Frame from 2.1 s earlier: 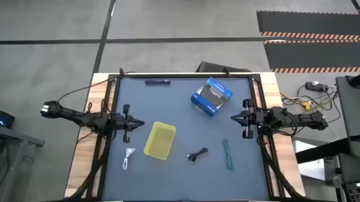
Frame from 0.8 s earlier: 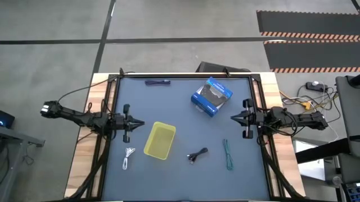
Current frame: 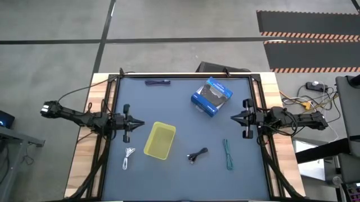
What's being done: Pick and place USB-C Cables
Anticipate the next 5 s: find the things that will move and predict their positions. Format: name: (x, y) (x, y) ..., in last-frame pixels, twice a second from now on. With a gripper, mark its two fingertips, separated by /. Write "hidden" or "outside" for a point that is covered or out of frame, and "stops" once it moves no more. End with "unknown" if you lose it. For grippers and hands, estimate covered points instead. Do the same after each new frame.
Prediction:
robot's left gripper: (145, 124)/(145, 124) (145, 124)/(145, 124) (145, 124)/(145, 124) (142, 119)/(142, 120) (132, 109)/(133, 110) (127, 106)/(127, 106) stops
robot's right gripper: (229, 119)/(229, 119) (229, 119)/(229, 119) (229, 119)/(229, 119) (229, 119)/(229, 119) (231, 111)/(231, 111) (221, 113)/(221, 113) (206, 117)/(206, 117) (199, 133)/(199, 133) (206, 144)/(206, 144) (203, 150)/(203, 150) (201, 155)/(199, 149)

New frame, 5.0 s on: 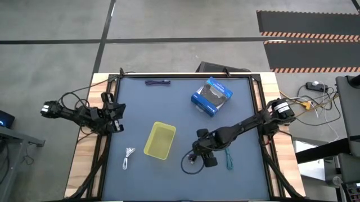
black coiled cable: (197, 155) (197, 155) (197, 154) (198, 152) (198, 147) (201, 135) (210, 122) (211, 119) (209, 118) (208, 117) (206, 116)
robot's left gripper: (128, 106)/(128, 106) (128, 106)/(128, 106) (128, 106)/(128, 106) (128, 106)/(128, 106) (127, 107)/(127, 107) (132, 107)/(132, 107) (165, 111)/(165, 112) (190, 120)/(190, 120) (196, 118)/(197, 122) (198, 113)/(200, 123) (198, 110)/(200, 120)
robot's right gripper: (201, 155)/(199, 149) (199, 158)/(197, 152) (197, 158)/(196, 153) (197, 157)/(197, 156) (200, 149)/(200, 148) (200, 135)/(200, 134) (207, 121)/(207, 120) (210, 118)/(210, 117) (210, 118)/(210, 117) (206, 117)/(206, 116) (205, 116)/(205, 115)

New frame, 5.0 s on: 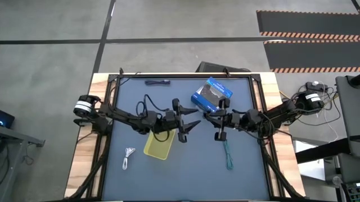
black coiled cable: (206, 116) (205, 116) (205, 116) (205, 116) (198, 118) (174, 127) (160, 138) stops
robot's left gripper: (198, 110)/(200, 120) (205, 111)/(208, 121) (205, 111)/(207, 116) (206, 113)/(206, 115) (201, 110)/(202, 111) (177, 111)/(178, 112) (165, 132)/(166, 133) stops
robot's right gripper: (205, 116)/(205, 115) (204, 116)/(204, 115) (204, 117)/(204, 115) (204, 119)/(204, 114) (207, 117)/(208, 109) (215, 113)/(216, 106) (215, 111)/(216, 104) stops

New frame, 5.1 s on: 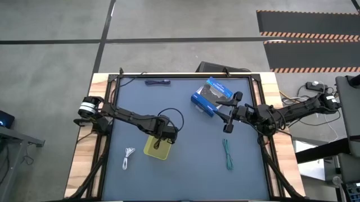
robot's left gripper: (163, 133)/(164, 134) (164, 133)/(166, 134) (163, 134)/(166, 136) (164, 138)/(167, 140) (139, 153)/(142, 155) (123, 161)/(127, 162) (123, 158)/(127, 159) (124, 157)/(128, 159) (125, 157)/(129, 158) stops

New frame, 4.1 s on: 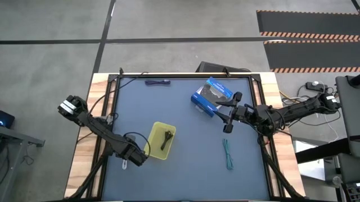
white coiled cable: (128, 158) (128, 157) (128, 157) (129, 156) hidden (147, 139) (158, 138) stops
robot's left gripper: (125, 157)/(129, 158) (125, 156)/(129, 157) (128, 156)/(129, 157) (128, 153)/(129, 154) (135, 146)/(136, 146) (148, 139)/(148, 139) (160, 134)/(161, 134) (162, 131)/(162, 131) (162, 131)/(162, 132) (162, 135)/(162, 135) (161, 135)/(161, 136)

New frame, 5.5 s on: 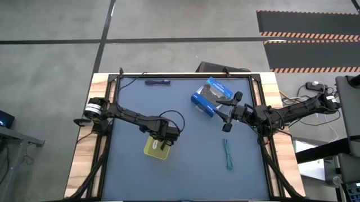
teal coiled cable: (228, 154) (228, 154) (228, 154) (228, 154) (228, 154) (228, 154) (228, 154) (228, 154) (227, 153) (218, 146) (201, 141)
robot's left gripper: (159, 136)/(160, 136) (159, 136)/(160, 137) (159, 135)/(161, 137) (164, 127)/(165, 129) (180, 135)/(179, 138) (173, 122)/(172, 125) stops
robot's right gripper: (213, 109)/(216, 102) (213, 109)/(216, 102) (213, 109)/(216, 102) (213, 110)/(215, 104) (209, 123)/(209, 119) (212, 136)/(216, 133) (225, 154)/(230, 151) (226, 156)/(231, 153) (226, 154)/(227, 154) (222, 148)/(222, 148) (200, 142)/(200, 142)

